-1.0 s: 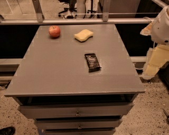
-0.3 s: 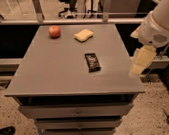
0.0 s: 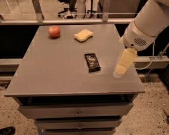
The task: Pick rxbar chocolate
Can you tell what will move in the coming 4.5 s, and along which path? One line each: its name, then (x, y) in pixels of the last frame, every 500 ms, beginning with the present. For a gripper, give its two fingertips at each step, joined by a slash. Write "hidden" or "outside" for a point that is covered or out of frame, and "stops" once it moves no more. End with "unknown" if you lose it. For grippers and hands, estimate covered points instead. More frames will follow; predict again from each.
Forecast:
black rxbar chocolate bar: (93, 62) (93, 62) (93, 62) (93, 62) (93, 62) (92, 64) (93, 63) (93, 59) (95, 53) (95, 50)
robot gripper: (117, 76)/(120, 40) (97, 76)/(105, 46) (88, 76)/(98, 50) (84, 74)/(94, 53) (84, 73)/(95, 56) (86, 68)/(93, 60) (87, 65)/(91, 61) (89, 60)/(92, 57) (91, 53)/(93, 50) (91, 49)/(93, 46)

